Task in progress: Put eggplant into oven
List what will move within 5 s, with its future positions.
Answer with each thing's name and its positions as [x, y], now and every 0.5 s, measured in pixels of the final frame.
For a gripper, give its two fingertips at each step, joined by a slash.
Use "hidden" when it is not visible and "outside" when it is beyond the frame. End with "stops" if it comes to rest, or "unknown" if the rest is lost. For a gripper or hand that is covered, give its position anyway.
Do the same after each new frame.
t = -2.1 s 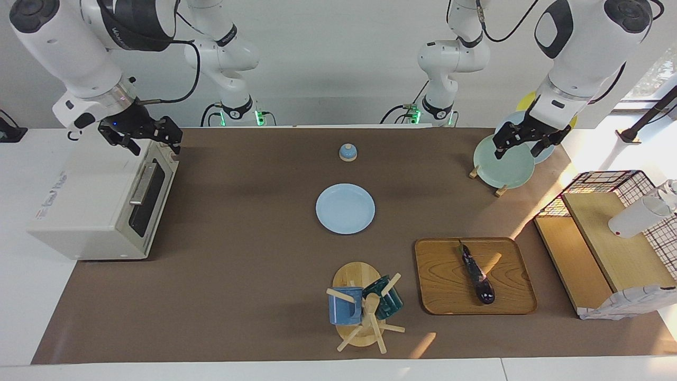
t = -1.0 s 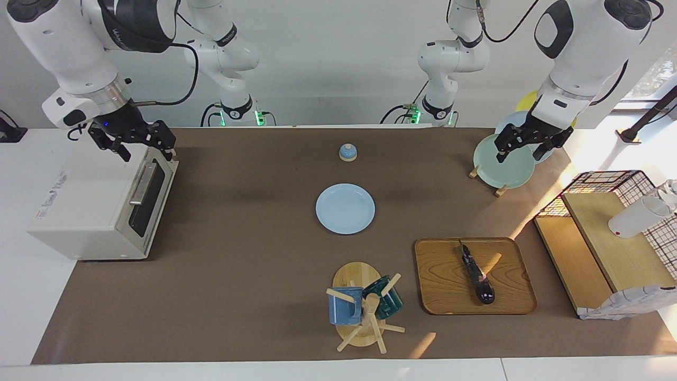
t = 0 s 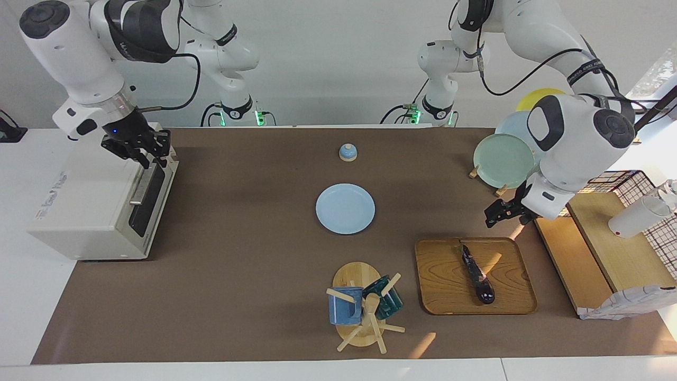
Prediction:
dark purple eggplant: [478, 275] [478, 275] [478, 275] [478, 275] [480, 273] [481, 262] [464, 224] [395, 213] [376, 213] [357, 213] [357, 212]
oven door with glass window: [149, 197] [149, 197] [149, 197] [152, 197] [165, 203] [182, 212] stops
robot's left gripper: [490, 239]/[520, 235] [479, 271]/[507, 268] [469, 274]/[496, 270] [468, 273]/[491, 271] [471, 273]/[481, 273] [481, 259]/[491, 258] [447, 217]/[458, 215] [384, 214]/[394, 212] [354, 213]/[364, 212] [353, 215]/[362, 213] [349, 214]/[370, 211]
robot's right gripper: [148, 175]/[153, 174] [146, 177]/[146, 177] [144, 188]/[144, 188] [147, 189]/[148, 189] [190, 202]/[190, 202] [214, 220]/[214, 220] [215, 220]/[215, 220] [219, 213]/[222, 213] [210, 213]/[231, 212] [206, 210]/[237, 208] [203, 204]/[235, 203]

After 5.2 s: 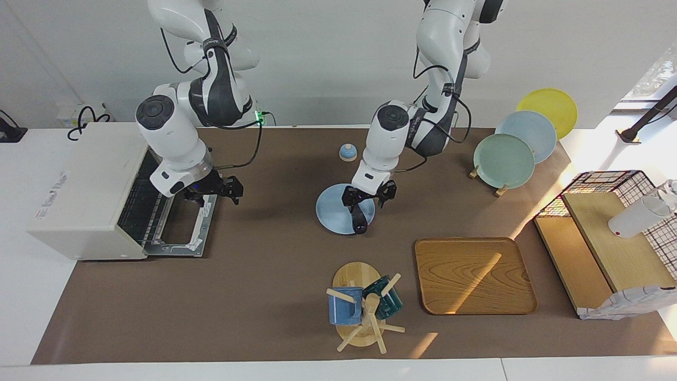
dark purple eggplant: [357, 212] [357, 212] [357, 212] [357, 212] [357, 212] [355, 211] [354, 210] [353, 209] [352, 208] [347, 209] [316, 208]
light blue plate: [345, 208] [345, 208] [345, 208] [345, 208] [345, 208] [344, 208] [344, 208] [344, 208] [344, 208] [339, 210] [307, 208]
robot's left gripper: [352, 214]/[378, 209] [391, 217]/[421, 211] [471, 212]/[504, 209] [499, 175]/[535, 175] [498, 160]/[534, 160] [500, 147]/[536, 147] stops
robot's right gripper: [204, 205]/[235, 203] [225, 203]/[258, 199] [292, 195]/[324, 192] [350, 213]/[381, 214] [378, 206]/[406, 206] [375, 213]/[395, 213] [374, 212]/[389, 213] [370, 212]/[385, 213] [368, 212]/[379, 213] [369, 210]/[370, 210] [325, 204]/[325, 204]

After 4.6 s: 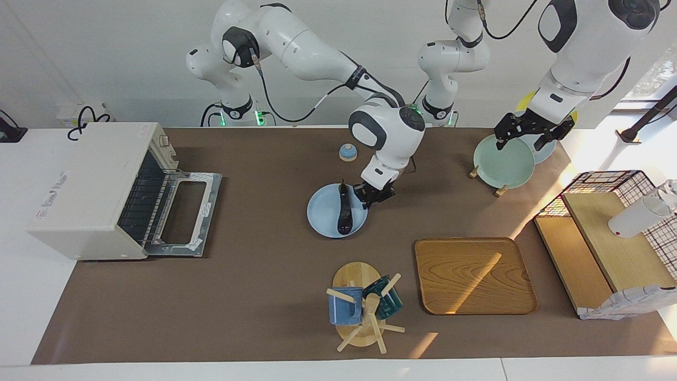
dark purple eggplant: [345, 210] [305, 207] [204, 209] [155, 213] [149, 212] [151, 212] [151, 211] [151, 211] [151, 211] [151, 211] [143, 208]
light blue plate: [337, 211] [296, 207] [201, 206] [153, 206] [150, 206] [150, 206] [150, 206] [150, 206] [150, 206] [150, 206] [141, 204]
robot's right gripper: [363, 209]/[364, 209] [304, 204]/[305, 204] [210, 200]/[210, 200] [179, 202]/[179, 202] [171, 200]/[181, 199] [193, 205]/[195, 204] [226, 222]/[226, 222] [224, 220]/[224, 220] [219, 218]/[220, 218] [215, 217]/[215, 217] [211, 212]/[211, 212]

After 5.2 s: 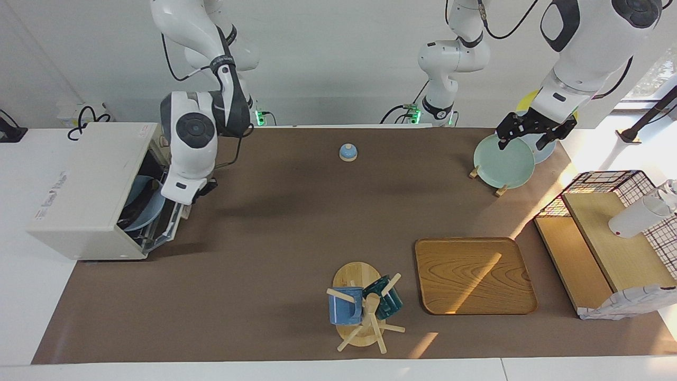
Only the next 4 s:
oven door with glass window: [171, 204] [149, 197] stops
robot's right gripper: [192, 203]/[192, 203] [143, 188]/[143, 188] [137, 168]/[156, 164] [134, 165]/[173, 158] [155, 163]/[194, 158] [149, 164]/[188, 160] [143, 163]/[181, 160] [132, 159]/[170, 158] [148, 158]/[187, 155]

